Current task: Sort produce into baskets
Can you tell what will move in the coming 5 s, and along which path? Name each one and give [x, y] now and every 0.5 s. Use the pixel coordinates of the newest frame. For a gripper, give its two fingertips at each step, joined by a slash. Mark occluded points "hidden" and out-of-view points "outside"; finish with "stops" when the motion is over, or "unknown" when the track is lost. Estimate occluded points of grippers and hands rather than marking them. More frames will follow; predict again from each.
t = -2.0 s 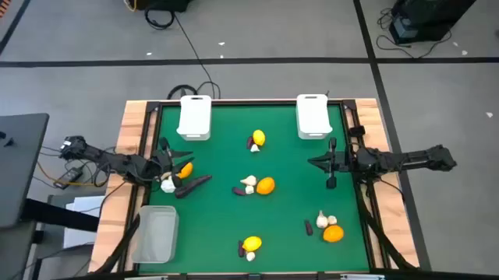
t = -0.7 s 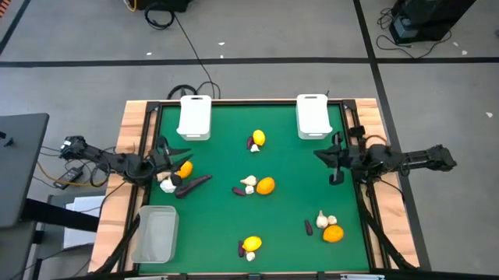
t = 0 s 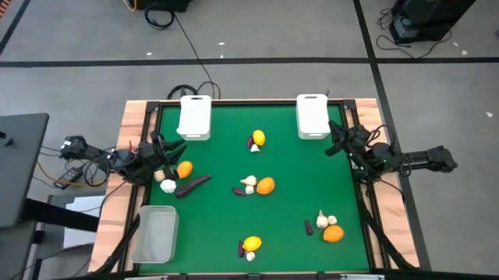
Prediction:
yellow lemon: [259, 138] [259, 138] [259, 138] [259, 138] [259, 138] [259, 138] [259, 138] [259, 136] [266, 128] [294, 115] [310, 112]
robot's left gripper: [186, 142]/[187, 146] [190, 144]/[192, 148] [200, 148]/[203, 156] [216, 165]/[218, 174] [227, 154]/[230, 161] [227, 139]/[231, 146] [226, 140]/[230, 146] [225, 140]/[229, 147] stops
robot's right gripper: [329, 122]/[329, 121] [310, 136]/[310, 135] [288, 148]/[288, 147] [274, 154]/[274, 150] [275, 148]/[278, 141] [266, 136]/[271, 129] [255, 140]/[263, 129] [256, 140]/[262, 132] [262, 136]/[267, 128] [290, 116]/[299, 108] [309, 118]/[317, 112]

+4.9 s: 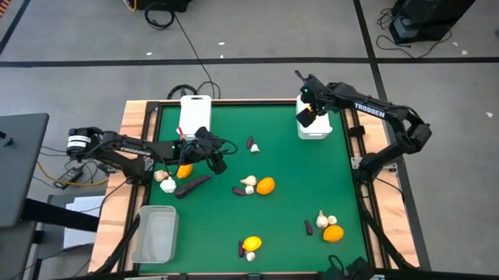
yellow lemon: [310, 110] [311, 119] [310, 121] hidden hidden hidden hidden [310, 120] stops
yellow-orange citrus fruit: [184, 170] [184, 170] [184, 170] hidden hidden hidden [226, 147] [249, 130] [274, 124] [299, 118] [303, 115]
robot's left gripper: [226, 143]/[229, 149] [225, 143]/[228, 150] [222, 151]/[225, 157] [188, 155]/[193, 162] [180, 163]/[188, 174] [184, 159]/[191, 167] [225, 142]/[229, 153] [249, 125]/[253, 136] [282, 118]/[285, 130] [298, 112]/[302, 123] [300, 112]/[304, 122]
robot's right gripper: [308, 116]/[317, 109] [305, 123]/[315, 117] [304, 115]/[316, 108] [291, 120]/[301, 110] [287, 132]/[296, 121] [279, 130]/[288, 120] [268, 142]/[272, 131] [271, 134]/[276, 122] [287, 125]/[294, 114] [301, 120]/[312, 111] [310, 119]/[320, 112]

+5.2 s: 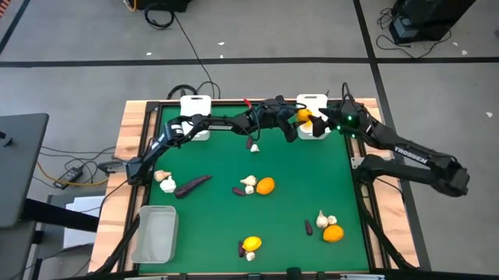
oval orange fruit: [266, 186] [266, 186] [266, 186] [266, 186] [266, 186] [266, 186] [266, 186] [266, 186] [267, 186] [270, 178] [278, 155]
robot's left gripper: [302, 111]/[306, 121] [302, 110]/[306, 120] [300, 108]/[305, 119] [287, 113]/[291, 126] [288, 118]/[292, 130] [287, 124]/[290, 136] [274, 137]/[275, 150] [269, 169]/[267, 183] [266, 175]/[267, 188] [268, 180]/[270, 192] [274, 154]/[276, 165]
robot's right gripper: [308, 116]/[318, 110] [300, 116]/[309, 111] [301, 114]/[307, 111] [314, 103]/[322, 100] [302, 106]/[309, 103] [301, 110]/[310, 106] [306, 101]/[317, 96] [306, 123]/[315, 117] [303, 130]/[311, 123] [300, 132]/[308, 125] [295, 144]/[300, 137]

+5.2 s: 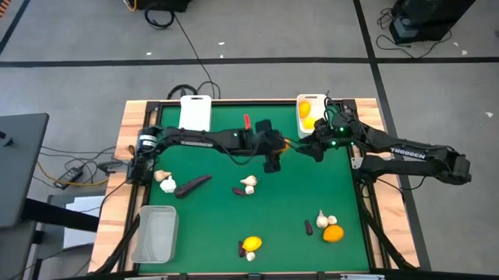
oval orange fruit: [281, 145] [290, 141] [296, 133] [310, 118] [319, 108] [318, 110] stops
robot's left gripper: [280, 139]/[283, 151] [292, 135]/[294, 148] [288, 133]/[292, 147] [273, 141]/[277, 155] [275, 141]/[279, 155] [276, 141]/[280, 155] [290, 164]/[290, 180] [316, 203]/[314, 222] [299, 201]/[298, 216] [257, 231]/[261, 245] [251, 234]/[255, 248]
robot's right gripper: [295, 150]/[298, 142] [292, 146]/[294, 139] [291, 144]/[293, 139] [312, 115]/[321, 111] [316, 109]/[326, 106] [310, 109]/[322, 105] [308, 111]/[320, 104] [317, 142]/[324, 131] [319, 161]/[325, 148] [316, 169]/[320, 155] [312, 174]/[315, 160]

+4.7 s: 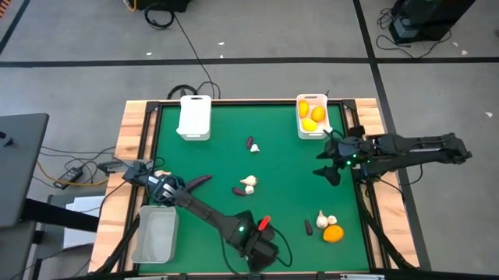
yellow lemon: hidden hidden hidden [285, 183] [296, 177] [297, 164] [305, 137] [316, 126] [319, 128] stops
robot's left gripper: [254, 234]/[258, 248] [247, 230]/[251, 243] [261, 202]/[265, 214] [286, 176]/[290, 188] [297, 172]/[301, 184] [283, 168]/[288, 180] [275, 173]/[279, 186] [272, 178]/[274, 192] [278, 178]/[279, 191] [300, 187]/[300, 201] [326, 213]/[324, 228]
robot's right gripper: [313, 173]/[316, 159] [311, 175]/[315, 161] [303, 179]/[305, 166] [298, 182]/[298, 170] [294, 184]/[293, 173] [292, 177]/[293, 170] [298, 137]/[305, 131] [315, 122]/[323, 118] [312, 129]/[323, 123] [312, 132]/[322, 122] [324, 152]/[331, 140]

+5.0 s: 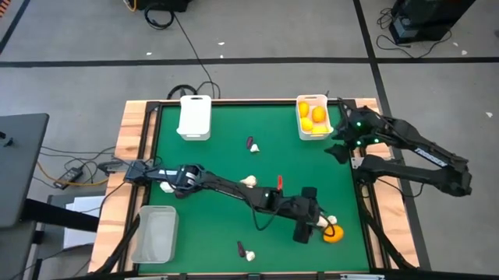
oval orange fruit: [333, 233] [333, 233] [333, 233] [333, 233] [333, 233] [333, 235] [331, 232] [326, 224] [314, 191] [308, 151] [302, 141]
robot's left gripper: [326, 213]/[324, 228] [333, 224]/[332, 238] [329, 219]/[328, 234] [315, 176]/[317, 192] [290, 161]/[294, 175] [283, 174]/[286, 186] [283, 181]/[286, 194] [283, 180]/[286, 193] [287, 177]/[290, 190] [280, 170]/[283, 183] [276, 170]/[278, 183]
robot's right gripper: [324, 152]/[331, 140] [325, 152]/[333, 140] [325, 161]/[331, 149] [314, 165]/[319, 152] [317, 200]/[317, 186] [337, 235]/[333, 218] [335, 242]/[332, 225] [331, 238]/[329, 226] [311, 198]/[312, 186] [301, 156]/[308, 147] [297, 149]/[299, 138]

